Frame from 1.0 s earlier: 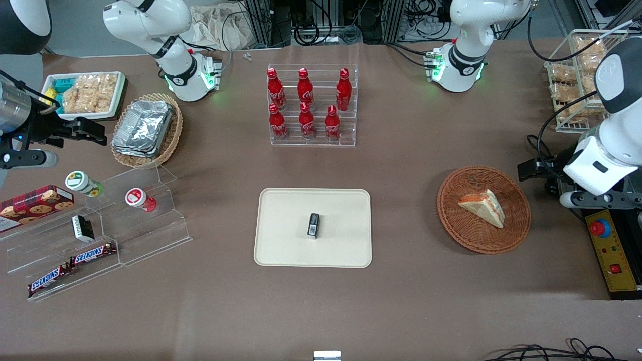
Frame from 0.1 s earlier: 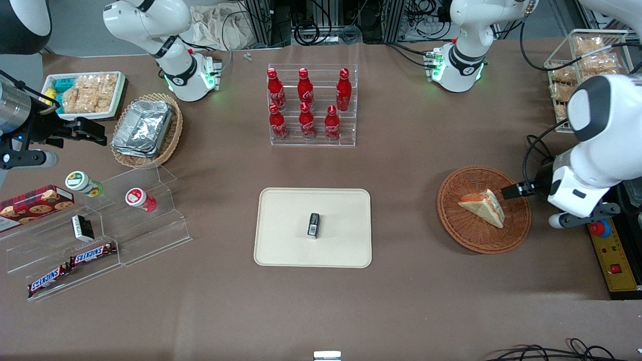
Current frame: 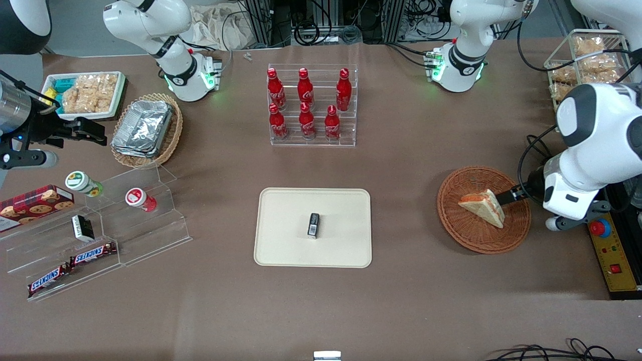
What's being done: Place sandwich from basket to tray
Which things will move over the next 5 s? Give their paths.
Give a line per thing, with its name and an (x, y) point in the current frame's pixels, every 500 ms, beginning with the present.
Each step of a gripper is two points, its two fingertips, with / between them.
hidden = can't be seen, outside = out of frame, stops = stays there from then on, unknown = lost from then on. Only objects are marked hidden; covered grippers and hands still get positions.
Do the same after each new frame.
wrapped triangular sandwich: (485, 207) (485, 207) (485, 207) (485, 207) (485, 207) (485, 209) (478, 210) (458, 206) (437, 202) (384, 209) (362, 223)
gripper: (501, 205)/(530, 192) (488, 216)/(506, 196) (486, 214)/(503, 193) (485, 214)/(500, 192) (483, 216)/(497, 195) (485, 215)/(492, 204) (492, 219)/(497, 211) (501, 208)/(506, 204) (438, 203)/(445, 201) (375, 211)/(381, 211) (362, 227)/(366, 226)

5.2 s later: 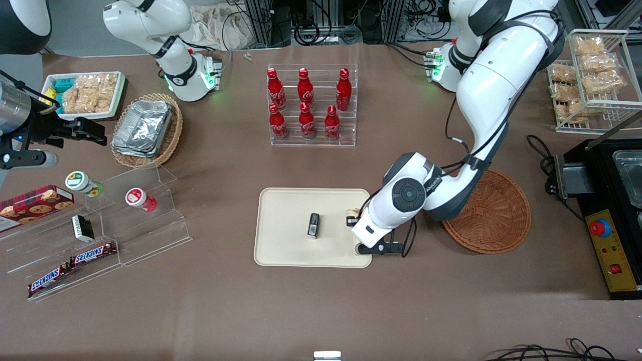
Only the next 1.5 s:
gripper: (359, 230)/(364, 230) (355, 227)/(360, 227) (346, 229)/(361, 229) (357, 231)/(385, 229)

